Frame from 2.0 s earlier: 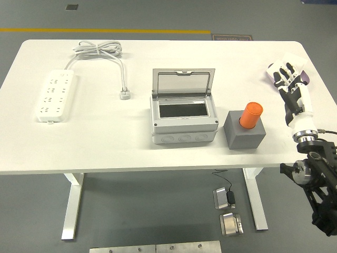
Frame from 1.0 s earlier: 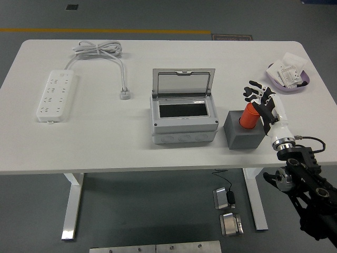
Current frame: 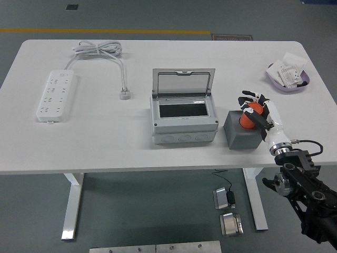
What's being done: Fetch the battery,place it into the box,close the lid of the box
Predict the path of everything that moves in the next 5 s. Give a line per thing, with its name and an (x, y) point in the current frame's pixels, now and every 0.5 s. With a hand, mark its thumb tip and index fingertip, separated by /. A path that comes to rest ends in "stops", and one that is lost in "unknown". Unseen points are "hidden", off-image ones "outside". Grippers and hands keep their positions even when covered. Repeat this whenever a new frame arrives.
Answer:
orange cylindrical battery: (251, 115) (251, 115) (251, 115) (254, 116) (255, 116) (250, 101) (226, 89) (201, 96) (194, 101) (190, 103) (185, 105)
black and white robot hand: (245, 111)/(243, 92) (243, 114)/(242, 94) (242, 116)/(243, 93) (245, 115)/(244, 98) (246, 111)/(245, 97) (240, 99)/(237, 83) (213, 93)/(207, 78) (187, 103)/(181, 92) (179, 108)/(173, 98) (174, 109)/(168, 99) (168, 106)/(164, 91)

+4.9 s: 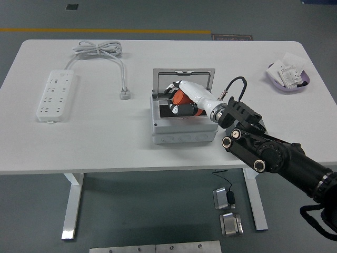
orange cylindrical battery: (188, 103) (172, 111) stops
transparent box lid: (183, 82) (183, 82) (183, 82) (183, 82) (183, 82) (183, 83) (183, 87) (183, 92) (182, 104) (183, 108) (183, 108)
black and white robot hand: (171, 107)/(164, 93) (158, 104)/(162, 85) (164, 81)/(168, 63) (173, 57)/(178, 42) (181, 47)/(187, 34) (182, 58)/(188, 46) (178, 73)/(183, 60) (174, 88)/(177, 74) (168, 103)/(170, 87) (173, 92)/(174, 75) (220, 46)/(223, 34)
human hand on the right: outside outside outside outside (131, 37)/(140, 41) (163, 85)/(172, 90) (162, 85)/(172, 89) (163, 86)/(172, 89) (165, 87)/(172, 90) (164, 87)/(172, 90) (117, 54)/(128, 54)
human hand on the left: outside outside outside outside outside (38, 6)/(35, 10) (48, 4)/(45, 8) (55, 2)/(52, 5) (56, 1)/(52, 3) (54, 0)/(51, 2) outside

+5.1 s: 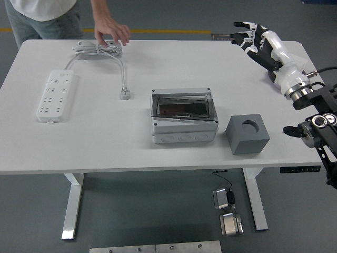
black and white robot hand: (232, 36)/(234, 24) (336, 34)/(328, 23) (336, 47)/(336, 32) (336, 45)/(328, 32) (336, 38)/(316, 32) (336, 37)/(313, 31) (336, 38)/(313, 32) (336, 38)/(321, 30) (336, 40)/(323, 32) (336, 40)/(323, 33) (336, 40)/(328, 30)

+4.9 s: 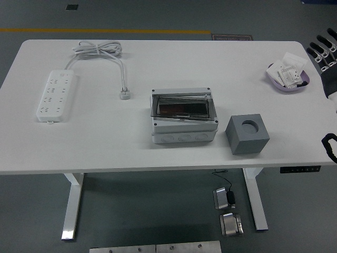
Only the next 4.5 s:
black and white robot hand: (336, 40)/(329, 30) (336, 41)/(325, 32) (336, 42)/(322, 36) (336, 40)/(319, 36) (336, 31)/(313, 32) (336, 23)/(309, 30) (325, 49)/(311, 32) (324, 50)/(311, 33) (323, 52)/(312, 33) (322, 55)/(312, 33)

